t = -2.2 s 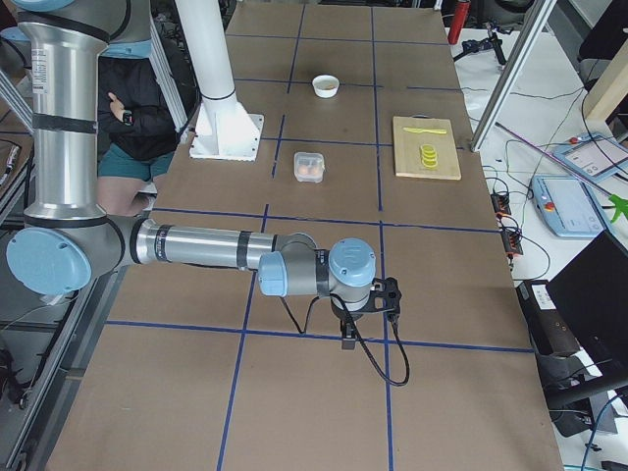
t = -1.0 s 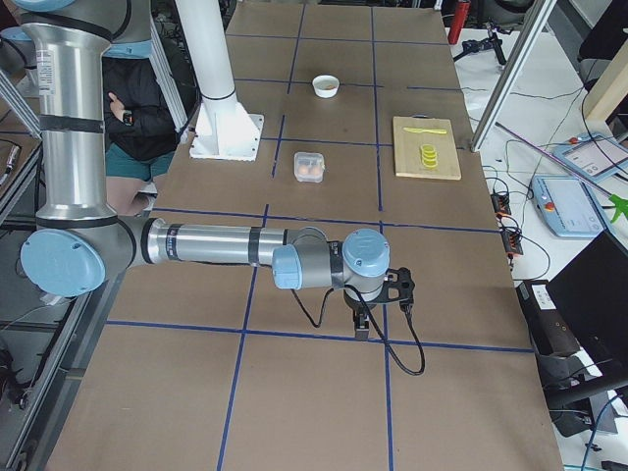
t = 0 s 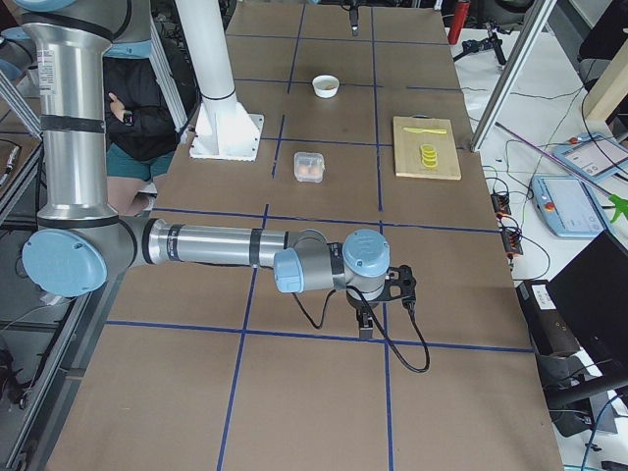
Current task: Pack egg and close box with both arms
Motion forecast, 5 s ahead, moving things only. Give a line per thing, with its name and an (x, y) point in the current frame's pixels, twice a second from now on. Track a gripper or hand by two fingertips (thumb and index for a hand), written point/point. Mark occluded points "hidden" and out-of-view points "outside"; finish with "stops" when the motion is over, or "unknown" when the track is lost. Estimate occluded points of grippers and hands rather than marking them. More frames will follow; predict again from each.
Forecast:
robot's left gripper: (353, 33)/(352, 39) (334, 59)/(337, 67) (328, 71)/(330, 80) (328, 75)/(330, 84) (328, 77)/(330, 86) (328, 80)/(330, 90) (327, 82)/(329, 92) stops

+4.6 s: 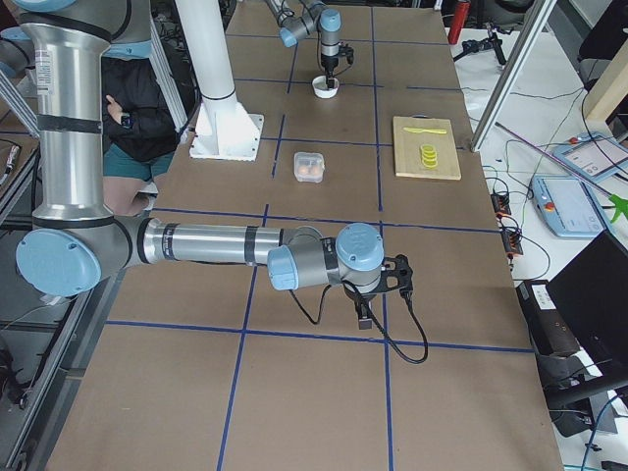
brown egg: (327, 89) (329, 87) (329, 84) (330, 79) (337, 79) (335, 95) (329, 119) (323, 140) (320, 149) (317, 157) (315, 162)
robot's left gripper: (326, 86)/(328, 94) (326, 87)/(327, 94) (327, 85)/(328, 90) (323, 75)/(324, 80) (330, 77)/(330, 81) (339, 96)/(337, 97) (325, 126)/(320, 125) (324, 144)/(319, 144) (321, 153)/(315, 154) (319, 156)/(313, 157) (324, 150)/(313, 150)

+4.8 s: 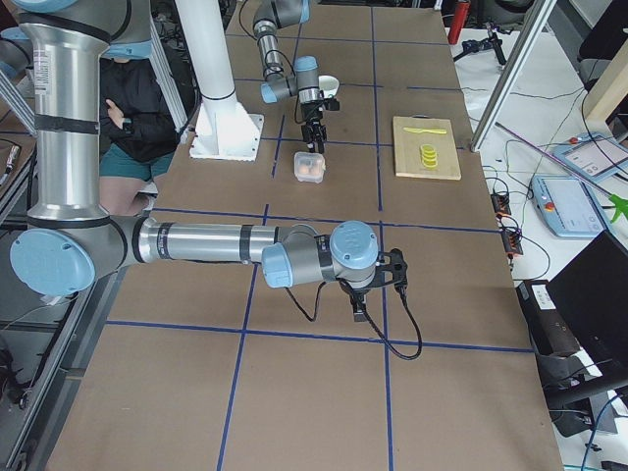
person's hand: (106, 99)/(108, 109) (105, 100)/(107, 110) (105, 101)/(107, 111) outside outside outside (107, 107)/(107, 117) (118, 136)/(121, 147) (130, 165)/(135, 176) (138, 186)/(145, 198) (138, 186)/(144, 197)
robot's left gripper: (320, 154)/(312, 155) (332, 142)/(321, 143) (340, 118)/(331, 121) (356, 82)/(348, 88) (377, 47)/(370, 55) (384, 33)/(375, 42) (383, 32)/(374, 41) (380, 33)/(371, 43) (386, 14)/(375, 25) outside/(377, 6) outside
robot's right gripper: (355, 276)/(359, 311) (359, 270)/(362, 304) (363, 237)/(364, 269) (352, 209)/(350, 237) (325, 205)/(324, 212) (306, 184)/(306, 184) (311, 148)/(311, 148) (317, 120)/(317, 120) (333, 109)/(332, 123) (358, 136)/(360, 156) (371, 205)/(380, 230)

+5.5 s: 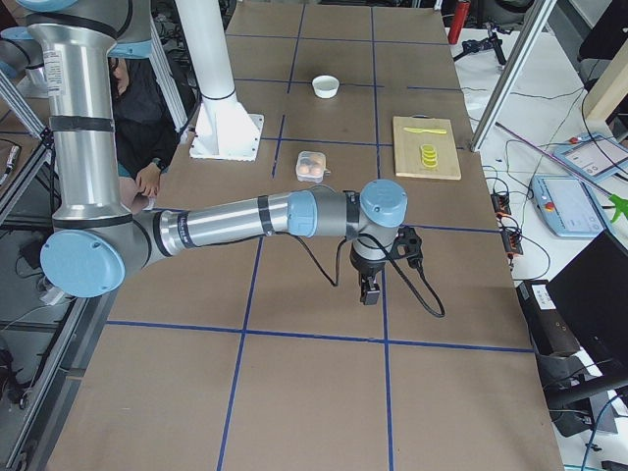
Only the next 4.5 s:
robot's right gripper: (357, 265)/(364, 298) (347, 285)/(351, 320) (346, 307)/(349, 343) (342, 321)/(344, 358) (352, 306)/(351, 342) (350, 297)/(350, 333) stops

